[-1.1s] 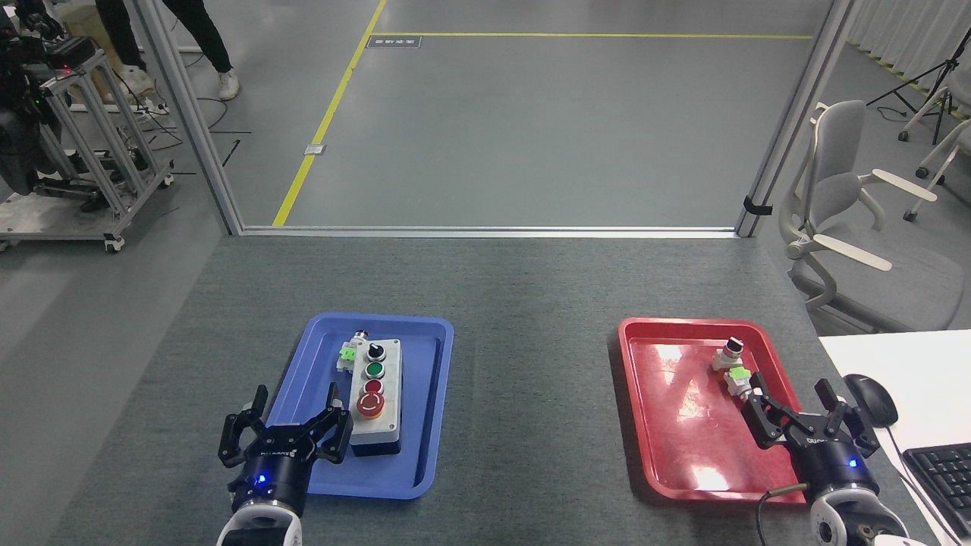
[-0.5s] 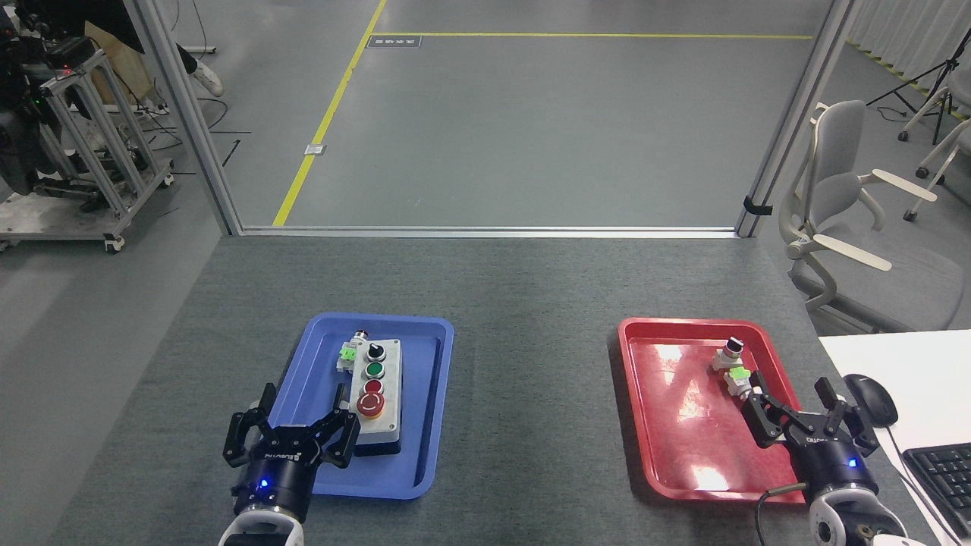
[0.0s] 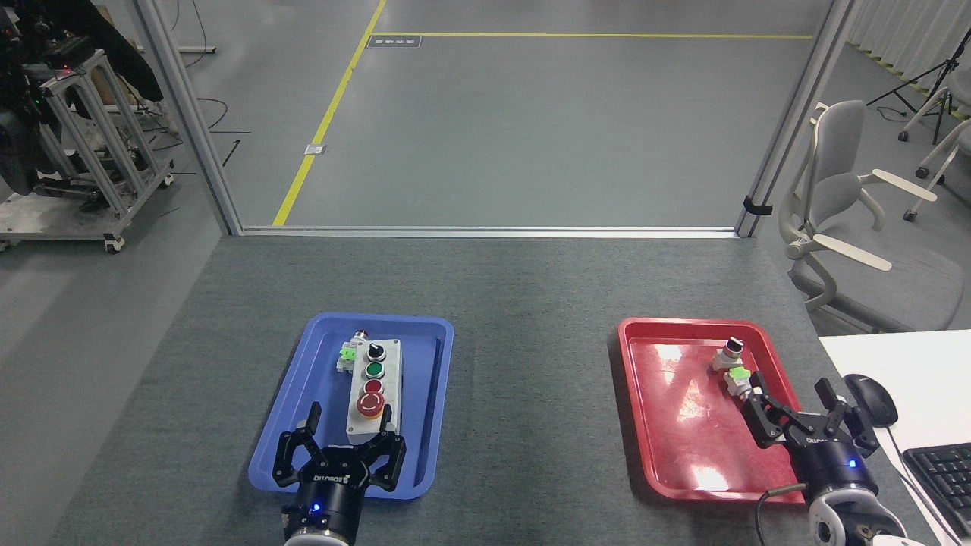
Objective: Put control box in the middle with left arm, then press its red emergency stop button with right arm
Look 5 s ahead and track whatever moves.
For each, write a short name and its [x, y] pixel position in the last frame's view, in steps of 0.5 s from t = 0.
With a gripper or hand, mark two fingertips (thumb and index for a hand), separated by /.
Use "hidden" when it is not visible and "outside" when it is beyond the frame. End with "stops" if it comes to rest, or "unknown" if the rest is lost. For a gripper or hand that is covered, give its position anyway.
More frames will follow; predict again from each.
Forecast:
grey control box with buttons: [375, 396] [375, 396] [375, 396] [377, 390] [466, 380] [539, 399] [538, 416] [529, 417] stops
left robot hand: [387, 409]/[316, 405] [411, 425]/[343, 422] [407, 427]/[342, 426] [405, 431]/[342, 430] [483, 439]/[420, 421] [545, 462]/[483, 430] [546, 467]/[483, 440] [452, 424]/[383, 408] [313, 389]/[245, 384] [262, 376]/[197, 372] [305, 380]/[240, 372]
right robot hand: [756, 379]/[822, 382] [756, 379]/[822, 382] [756, 379]/[822, 383] [755, 379]/[820, 384] [754, 379]/[820, 383] [756, 379]/[823, 381] [759, 381]/[827, 384] [771, 382]/[801, 371] [696, 376]/[694, 350] [589, 388]/[580, 361] [543, 411]/[532, 385]
robot's left gripper: [315, 402]/[379, 403] [342, 418]/[404, 418] [342, 414]/[401, 415] [359, 419]/[365, 418] [458, 385]/[458, 385] [548, 441]/[548, 441] [487, 434]/[539, 456] [424, 417]/[484, 430] [182, 359]/[248, 366] [231, 348]/[290, 355] [232, 370]/[293, 374]
robot's right gripper: [815, 378]/[754, 374] [816, 378]/[755, 373] [817, 378]/[756, 373] [816, 378]/[755, 374] [814, 378]/[754, 374] [817, 377]/[756, 373] [819, 380]/[758, 376] [809, 372]/[781, 369] [717, 317]/[717, 317] [564, 371]/[564, 371] [529, 388]/[529, 388]

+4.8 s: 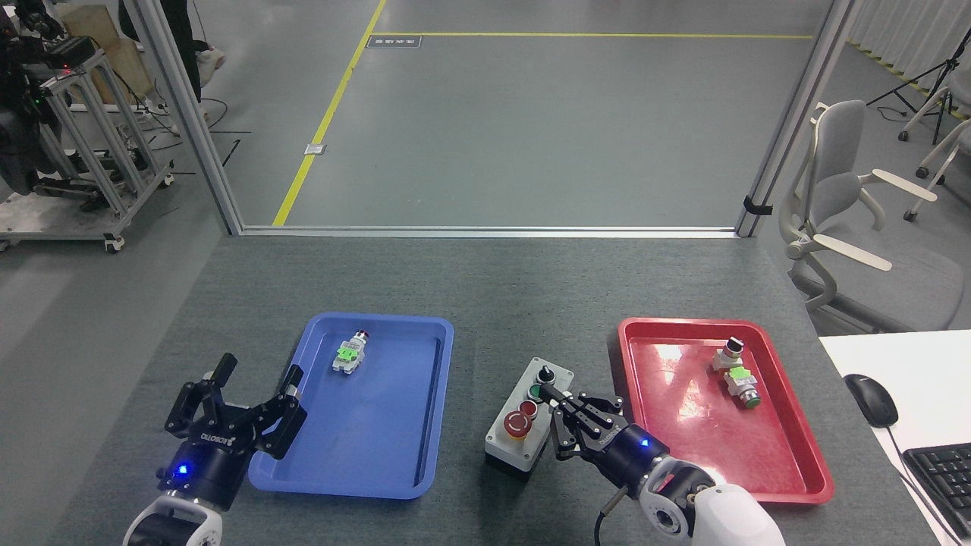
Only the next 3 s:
left robot hand: [294, 370]/[229, 358] [320, 394]/[256, 393] [347, 410]/[281, 412] [364, 421]/[296, 425] stops
right robot hand: [555, 414]/[543, 388] [525, 406]/[516, 381] [513, 419]/[504, 396] [511, 417]/[503, 393] [575, 359]/[582, 333] [762, 374]/[820, 383] [836, 413]/[899, 432]
robot's left gripper: [231, 354]/[292, 364] [257, 388]/[316, 388] [295, 421]/[358, 419] stops
robot's right gripper: [541, 389]/[541, 389] [512, 381]/[512, 381] [492, 404]/[492, 404] [504, 405]/[479, 421] [629, 313]/[580, 319] [830, 387]/[777, 378] [900, 430]/[841, 413]

